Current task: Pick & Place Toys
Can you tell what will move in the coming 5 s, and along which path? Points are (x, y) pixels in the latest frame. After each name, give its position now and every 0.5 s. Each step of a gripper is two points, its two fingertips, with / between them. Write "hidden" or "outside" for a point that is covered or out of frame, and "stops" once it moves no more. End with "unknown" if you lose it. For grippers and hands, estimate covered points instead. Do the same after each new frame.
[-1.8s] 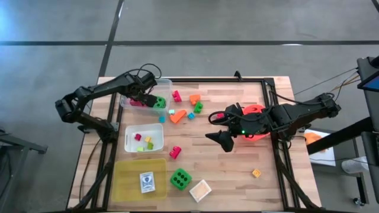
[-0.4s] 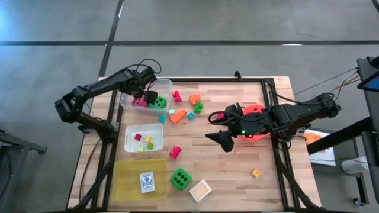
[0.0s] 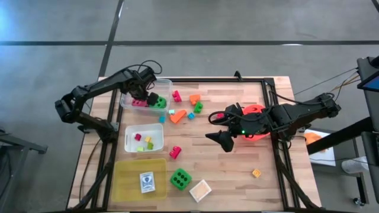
robot's left gripper: (143, 99)/(144, 99) (141, 100)/(141, 100) (141, 102)/(141, 102) (142, 102)/(142, 102) (142, 97)/(144, 97) (146, 105)/(152, 107) (154, 115)/(157, 118) stops
robot's right gripper: (206, 135)/(212, 123) (206, 135)/(212, 123) (206, 135)/(212, 123) (206, 135)/(212, 123) (206, 134)/(212, 123) (210, 120)/(219, 110) (215, 118)/(223, 107) (216, 125)/(220, 113) (216, 123)/(222, 112) (218, 127)/(222, 117) (220, 124)/(221, 121)

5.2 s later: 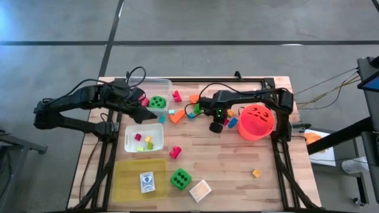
pink toy block: (223, 120) (220, 118) (204, 111) (195, 101) (188, 102) (180, 103) (178, 103) (178, 103) (176, 104) (165, 111) (147, 124)
robot's left gripper: (154, 115)/(157, 117) (155, 113)/(158, 115) (171, 100)/(171, 102) (184, 103)/(185, 107) (186, 107)/(187, 112) (187, 105)/(187, 112) (187, 108)/(186, 112) (187, 110)/(186, 112) (186, 113)/(185, 115) (171, 118)/(172, 120) (144, 134)/(148, 136)
robot's right gripper: (220, 122)/(220, 122) (215, 123)/(215, 123) (199, 101)/(199, 100) (193, 97)/(193, 96) (186, 100)/(186, 100) (178, 103)/(178, 103) (176, 103)/(176, 103) (176, 104)/(176, 103) (177, 108)/(177, 102) (180, 112)/(183, 104) (184, 115)/(188, 107)

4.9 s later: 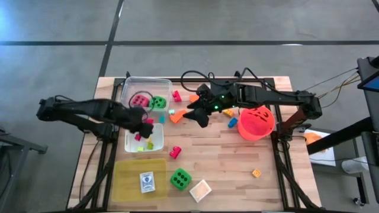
robot's left gripper: (147, 131)/(151, 132) (140, 141)/(144, 143) (140, 145)/(144, 147) (136, 142)/(140, 144) (138, 139)/(142, 141) (140, 138)/(144, 140) (145, 140)/(149, 143) (142, 141)/(146, 143) (143, 143)/(146, 145) stops

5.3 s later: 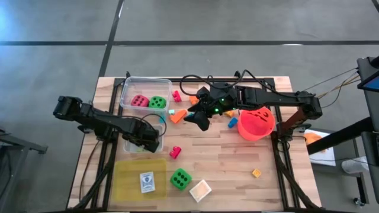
robot's left gripper: (141, 144)/(148, 147) (138, 141)/(145, 145) (160, 140)/(164, 143) (168, 143)/(172, 148) (174, 144)/(179, 153) (174, 146)/(180, 154) (174, 149)/(177, 155) (174, 151)/(177, 156) (175, 151)/(177, 155) (176, 150)/(178, 154) (177, 154)/(178, 156)
robot's right gripper: (184, 119)/(188, 111) (185, 119)/(189, 111) (189, 116)/(193, 108) (213, 115)/(217, 106) (224, 112)/(228, 103) stops

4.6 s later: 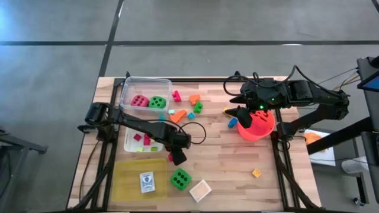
pink toy block: (174, 155) (174, 156) (174, 156) (174, 156) (175, 156) (175, 156) (176, 156) (177, 156) (179, 156) (183, 154) (181, 145)
robot's left gripper: (177, 150)/(178, 153) (176, 155)/(177, 159) (176, 147)/(179, 158) (176, 149)/(178, 160) (175, 150)/(175, 162) (175, 154)/(175, 160) (176, 156)/(176, 159) (177, 156)/(177, 157) (178, 155)/(178, 157) (183, 153)/(183, 155) (181, 144)/(181, 146)

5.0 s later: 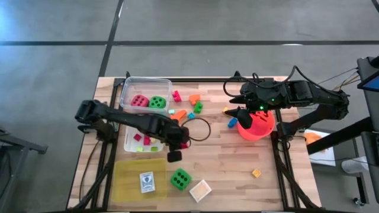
pink toy block: (181, 145) (156, 140) (140, 137) hidden hidden hidden hidden hidden (138, 144) stops
robot's left gripper: (181, 144)/(181, 146) (159, 132)/(160, 134) (136, 137)/(138, 138) (137, 141)/(138, 142) (139, 143)/(140, 144) (137, 143)/(138, 145) (138, 143)/(139, 144) (137, 144)/(140, 147) (137, 143)/(143, 149) (141, 141)/(147, 148) (148, 136)/(154, 142)
robot's right gripper: (225, 113)/(229, 103) (225, 112)/(229, 103) (224, 112)/(228, 103) (221, 114)/(225, 105) (220, 114)/(225, 104) (220, 114)/(224, 104) stops

